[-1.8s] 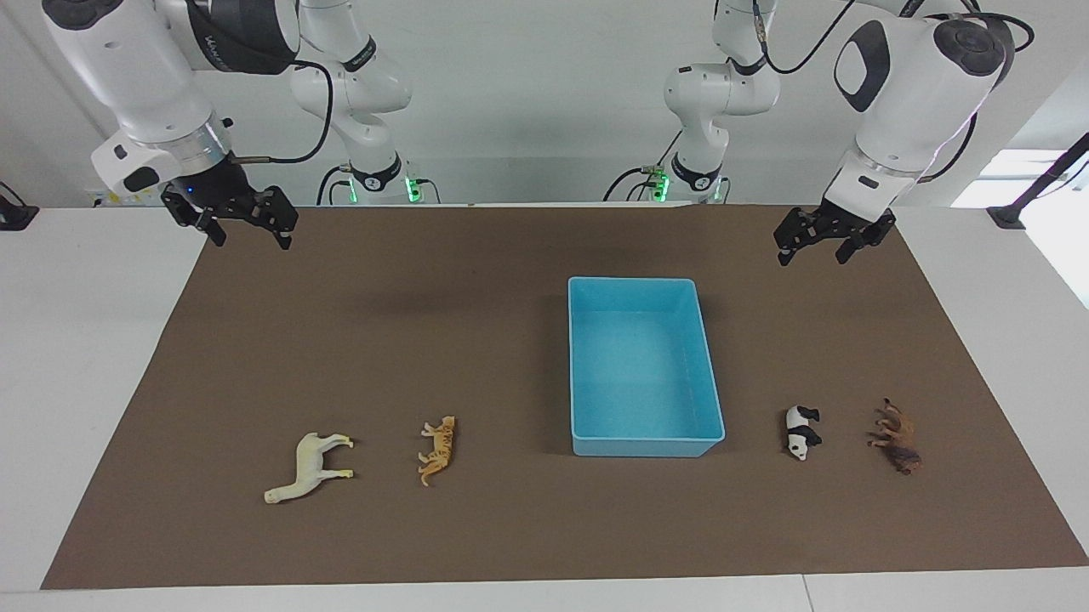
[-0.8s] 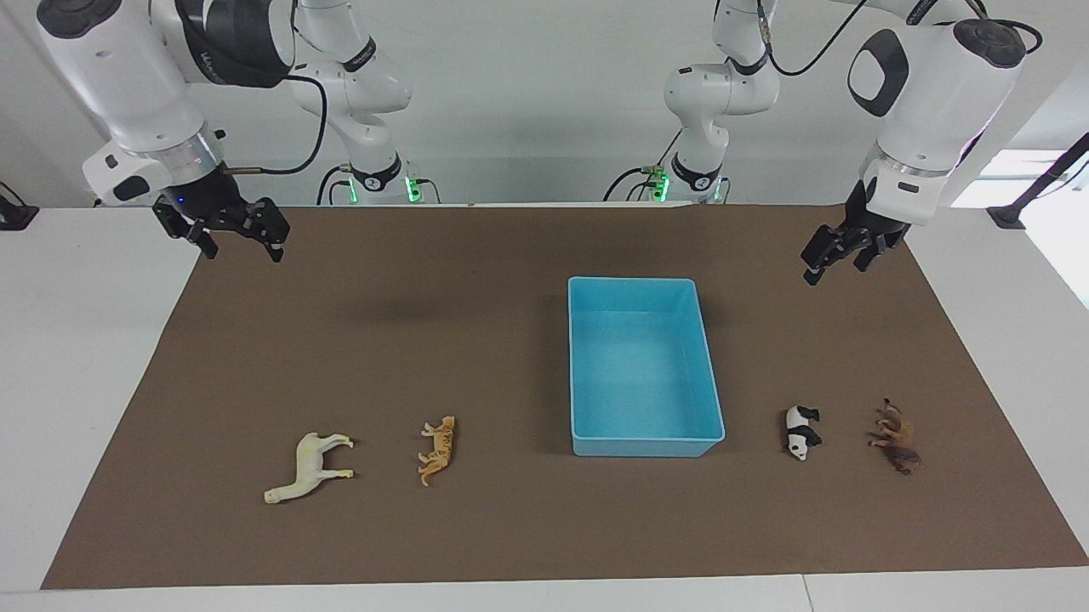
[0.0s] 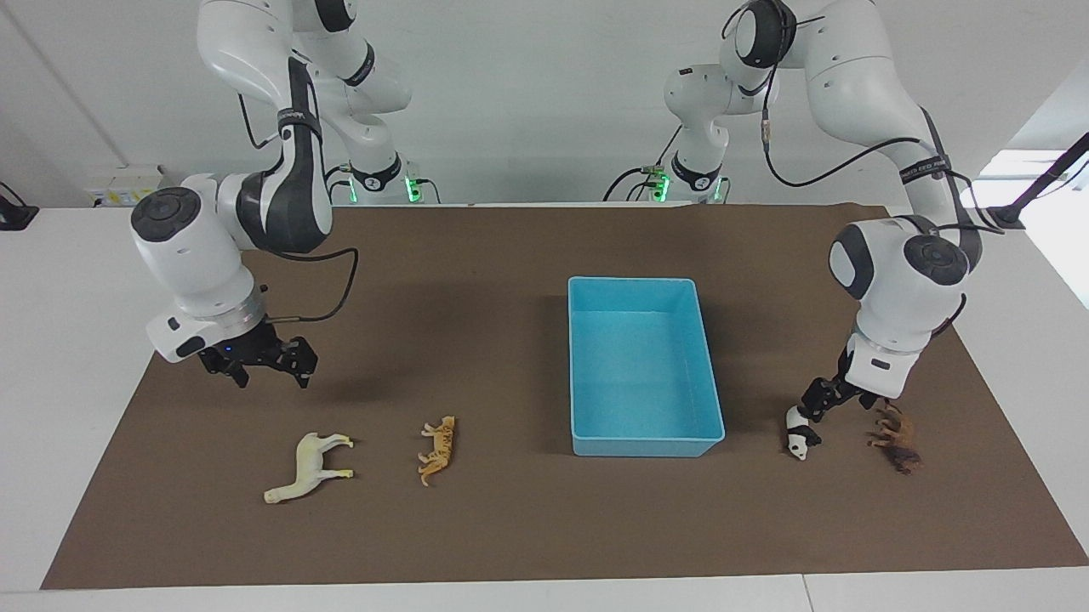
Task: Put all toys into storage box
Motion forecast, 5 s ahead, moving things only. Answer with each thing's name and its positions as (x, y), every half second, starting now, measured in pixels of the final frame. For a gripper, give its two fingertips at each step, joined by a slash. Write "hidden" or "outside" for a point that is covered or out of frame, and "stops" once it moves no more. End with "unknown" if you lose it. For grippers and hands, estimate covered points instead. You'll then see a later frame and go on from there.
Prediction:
cream toy horse: (311, 466) (311, 466) (311, 466) (311, 466) (311, 466) (314, 470) (316, 473) (345, 450) (438, 402) (576, 362) (649, 352)
black and white toy panda: (801, 432) (801, 432) (801, 432) (811, 421) (815, 400) (689, 361) (634, 353) stops
robot's left gripper: (818, 418)/(865, 405) (803, 423)/(851, 418) (779, 420)/(826, 417) (790, 421)/(818, 419) (799, 377)/(827, 371) (649, 337)/(676, 331) (700, 329)/(750, 320) (862, 362)/(917, 355) (887, 426)/(938, 416) (884, 438)/(933, 428) (883, 443)/(932, 433)
robot's right gripper: (246, 383)/(303, 384) (265, 422)/(320, 418) (279, 444)/(335, 435) (282, 458)/(337, 449) (283, 465)/(338, 455) (296, 469)/(339, 460) (302, 471)/(330, 465) (308, 453)/(338, 447) (466, 377)/(497, 374) (606, 334)/(634, 328) (623, 354)/(659, 349)

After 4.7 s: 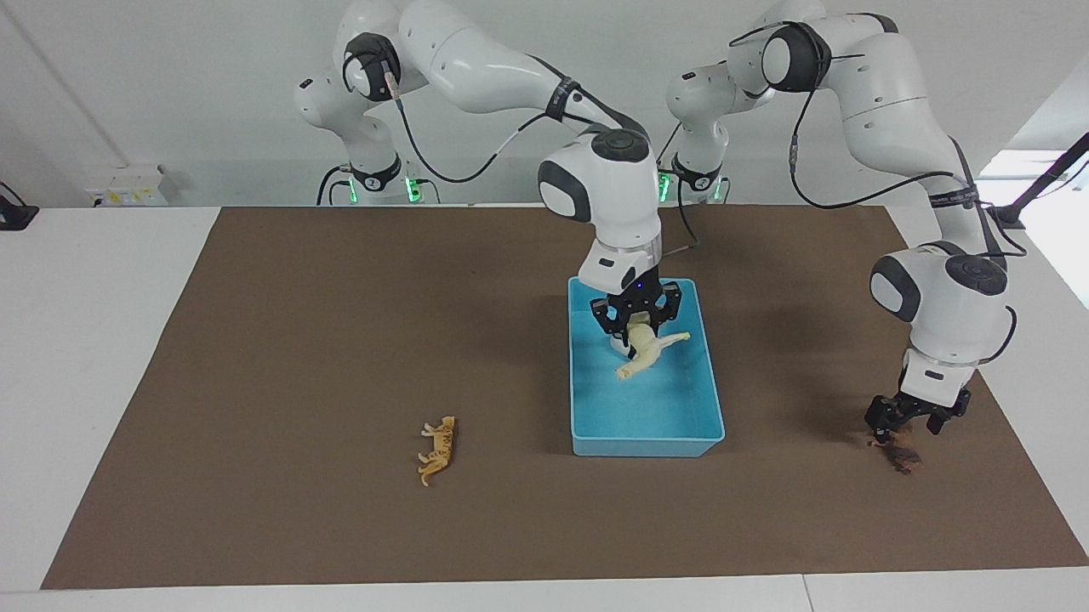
cream toy horse: (647, 347) (650, 357) (648, 374) stops
orange toy tiger: (437, 449) (437, 449) (437, 449) (437, 449) (437, 449) (437, 449) (437, 449) (437, 448) (436, 442) (450, 427) (574, 356)
brown toy lion: (895, 439) (895, 439) (900, 440) (903, 439) (893, 418) (771, 358) (678, 345) (643, 343) stops
robot's left gripper: (885, 440)/(934, 430) (877, 444)/(925, 436) (879, 451)/(919, 444) (880, 450)/(915, 443) (881, 434)/(914, 422) (753, 365)/(783, 346) (636, 359)/(663, 343) (682, 326)/(720, 303) (791, 257)/(840, 246) (780, 255)/(830, 246) (782, 249)/(834, 243)
robot's right gripper: (628, 347)/(654, 342) (607, 345)/(657, 342) (485, 379)/(543, 384) (408, 414)/(460, 421) (401, 420)/(451, 426) (392, 428)/(443, 431) (399, 438)/(451, 439) (411, 445)/(455, 445) (431, 446)/(446, 446) (447, 419)/(463, 418) (603, 342)/(619, 339)

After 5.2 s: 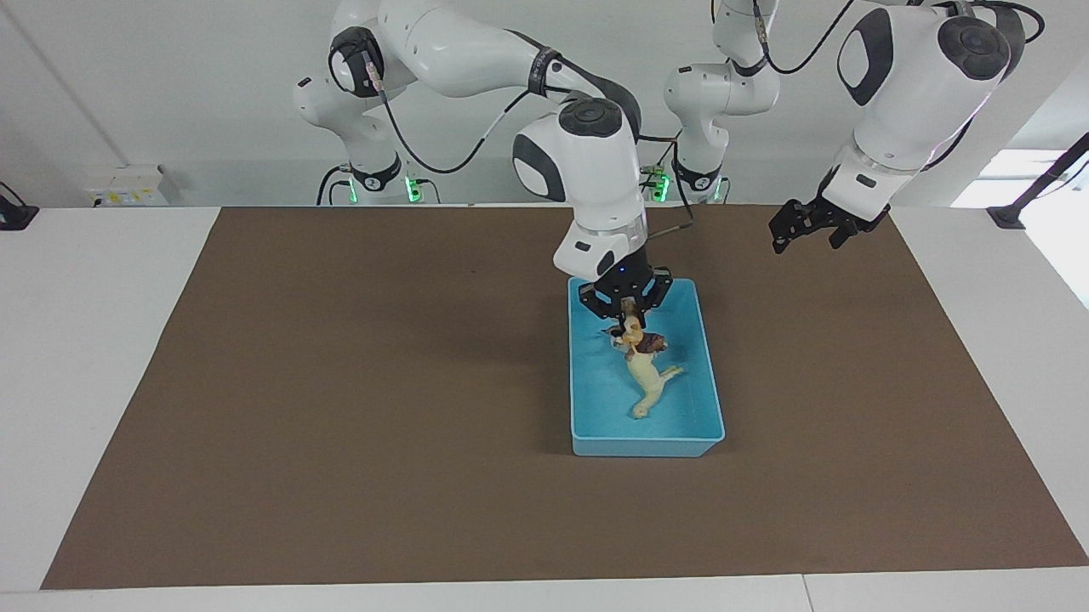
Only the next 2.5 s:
orange toy tiger: (631, 326) (644, 361) (637, 386) stops
robot's right gripper: (624, 330)/(640, 327) (635, 345)/(662, 342) (569, 349)/(625, 348) (334, 379)/(399, 372) (227, 338)/(293, 331) (221, 270)/(284, 266)

